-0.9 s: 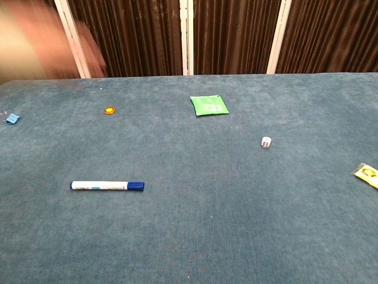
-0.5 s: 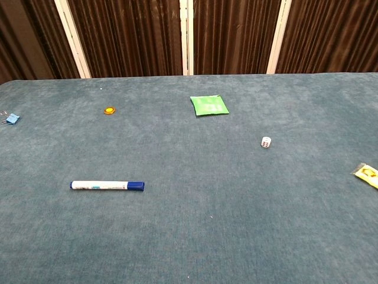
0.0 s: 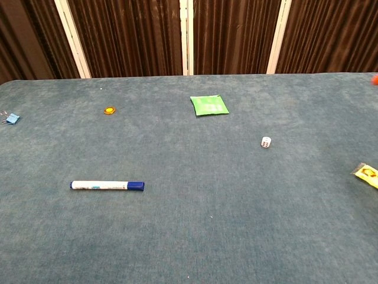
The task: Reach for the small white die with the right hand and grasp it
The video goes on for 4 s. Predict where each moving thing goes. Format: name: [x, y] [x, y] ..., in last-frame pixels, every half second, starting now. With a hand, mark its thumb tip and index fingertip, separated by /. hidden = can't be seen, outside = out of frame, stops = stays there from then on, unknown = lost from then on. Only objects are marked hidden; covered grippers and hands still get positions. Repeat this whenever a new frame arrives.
small white die: [266, 142] [266, 142] [266, 142] [266, 142] [266, 142] [266, 141] [268, 139] [266, 130] [279, 104]
right robot hand: [377, 112]/[373, 82] [301, 124]/[292, 97] [271, 142]/[266, 118] [267, 144]/[262, 121] [263, 144]/[260, 124] [263, 144]/[262, 128] [266, 142]/[267, 132] [265, 133]/[268, 124] [281, 107]/[280, 97]

